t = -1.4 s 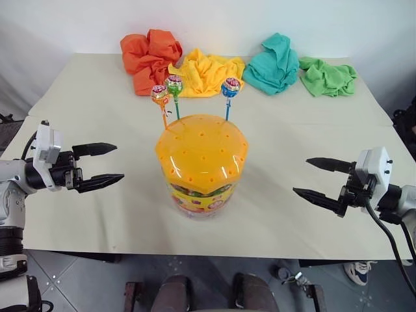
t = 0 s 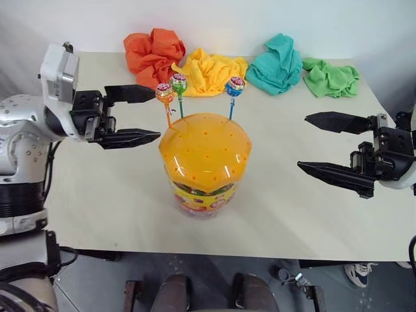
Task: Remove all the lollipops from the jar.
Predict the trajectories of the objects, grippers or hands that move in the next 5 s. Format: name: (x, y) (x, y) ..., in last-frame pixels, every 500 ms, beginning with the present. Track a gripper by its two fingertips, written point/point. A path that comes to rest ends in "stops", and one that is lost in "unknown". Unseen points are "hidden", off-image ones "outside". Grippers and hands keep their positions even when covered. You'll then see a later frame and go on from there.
orange lollipop: (166, 100) (164, 99) (161, 90) (129, 91) (111, 131) (113, 137) (116, 142) stops
green lollipop: (179, 90) (179, 90) (179, 89) (177, 89) (175, 90) (177, 89) (179, 89) (179, 88) (178, 88) (173, 47) (132, 99)
left gripper: (157, 94)/(161, 135) (167, 98)/(171, 114) (165, 95)/(167, 98) (133, 93)/(135, 96) (117, 124)/(120, 129) (125, 106)/(133, 121) (134, 88)/(146, 113) (179, 83)/(185, 111) (191, 86)/(190, 100) (184, 51)/(187, 55) (137, 102)/(139, 105)
right gripper: (304, 119)/(297, 163) (305, 118)/(294, 160) (306, 119)/(296, 161) (308, 124)/(303, 167) (305, 128)/(306, 175) (306, 125)/(306, 171) (308, 123)/(306, 167) (315, 121)/(307, 165) (328, 119)/(315, 164) (316, 127)/(306, 170) (307, 132)/(300, 171)

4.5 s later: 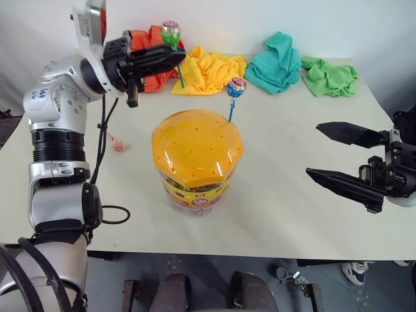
orange lollipop: (116, 144) (117, 144) (117, 144) (116, 144) (115, 144) (110, 145) stops
green lollipop: (173, 47) (132, 99) (137, 153) (138, 139) (135, 128) (138, 117) stops
blue lollipop: (235, 94) (236, 95) (236, 94) (235, 94) (233, 94) (227, 93) (223, 86) (235, 87) (262, 137) (283, 179) (288, 182)
left gripper: (184, 51)/(187, 55) (137, 102)/(139, 105) (132, 154)/(138, 159) (125, 128)/(141, 144) (124, 98)/(122, 134) (115, 109)/(110, 149) (111, 116)/(107, 156) (112, 119)/(108, 158) (113, 128)/(110, 164) (114, 136)/(112, 170) (109, 122)/(113, 153)
right gripper: (316, 127)/(306, 170) (307, 132)/(300, 171) (302, 128)/(295, 165) (295, 119)/(288, 157) (257, 96)/(247, 131) (235, 88)/(227, 118) (223, 88)/(219, 100) (231, 93)/(229, 96) (260, 139)/(258, 143) (283, 178)/(281, 181) (306, 143)/(290, 161)

